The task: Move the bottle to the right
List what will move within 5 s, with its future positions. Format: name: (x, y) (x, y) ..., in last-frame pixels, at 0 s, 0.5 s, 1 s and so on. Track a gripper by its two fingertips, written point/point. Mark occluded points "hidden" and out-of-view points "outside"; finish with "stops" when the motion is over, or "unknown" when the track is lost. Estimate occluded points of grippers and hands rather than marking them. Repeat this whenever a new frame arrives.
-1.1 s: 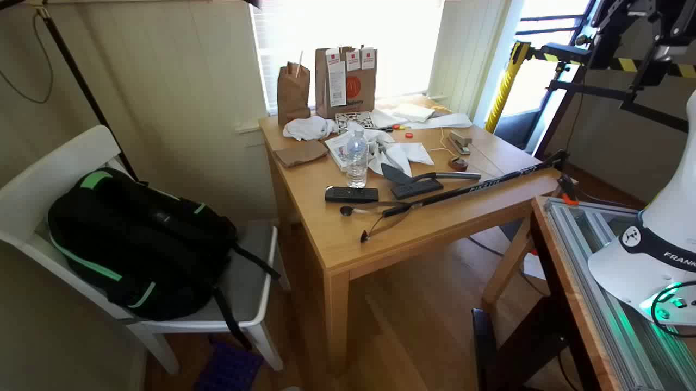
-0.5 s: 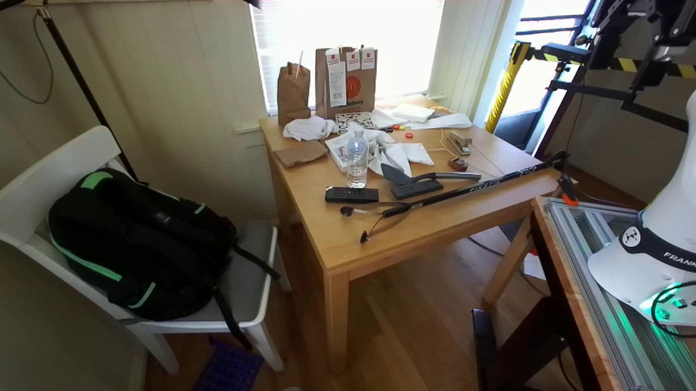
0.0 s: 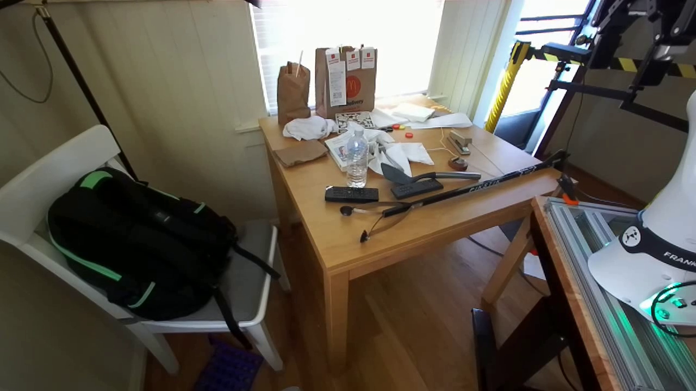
gripper: (599, 69)/(644, 83) (559, 67)/(581, 77) (493, 75)/(490, 85) (443, 87)/(430, 98) (417, 92)/(397, 101) (413, 95)/(392, 104) (393, 109)/(370, 117) (380, 118)/(355, 127) (374, 126)/(351, 133) (367, 132)/(355, 136) (364, 130)/(355, 132)

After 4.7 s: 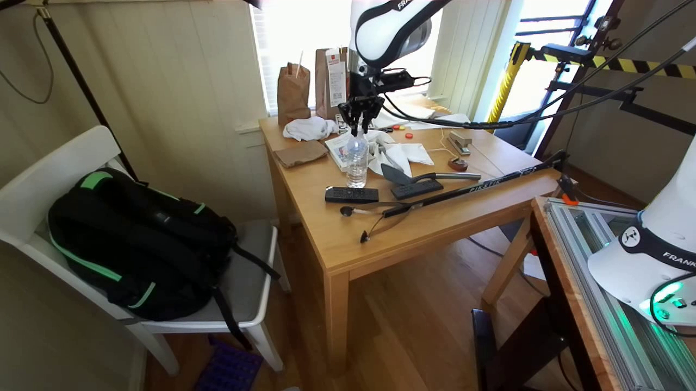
clear plastic water bottle: (357, 159) (367, 139) (415, 101) (466, 99) (492, 108) (499, 113) (508, 116) (515, 120) (512, 131) stops
gripper: (365, 132)/(355, 135) (372, 113)/(363, 115) (424, 70)/(414, 71) (479, 65)/(469, 66) (507, 80)/(496, 80) (508, 82)/(497, 83) (530, 91)/(520, 89) (529, 96)/(519, 94) (524, 110)/(514, 109) (531, 107)/(510, 104) (553, 73)/(520, 73)

